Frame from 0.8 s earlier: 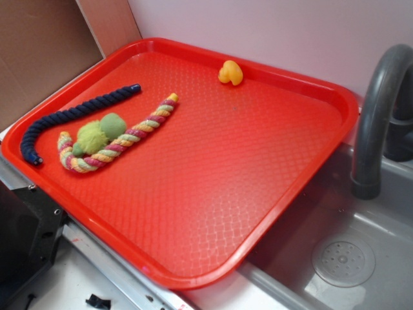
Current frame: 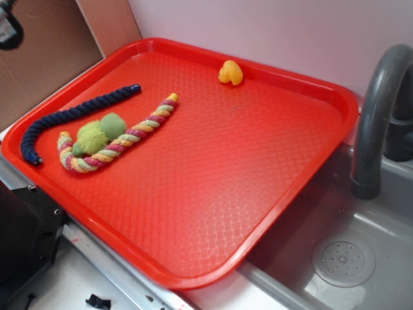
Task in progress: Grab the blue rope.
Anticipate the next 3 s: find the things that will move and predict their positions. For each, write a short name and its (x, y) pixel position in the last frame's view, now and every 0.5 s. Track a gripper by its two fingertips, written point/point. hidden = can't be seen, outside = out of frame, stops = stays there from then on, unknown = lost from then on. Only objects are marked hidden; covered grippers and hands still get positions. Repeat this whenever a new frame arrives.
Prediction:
dark blue rope: (66, 116) (66, 116) (66, 116) (66, 116) (67, 117) (68, 116) (59, 78)
robot's right gripper: outside/(18, 26) (49, 37)/(59, 60) (70, 62)/(79, 83) (84, 87)/(92, 108) (94, 101)/(100, 117) (100, 106)/(104, 115) (81, 61)/(92, 68)

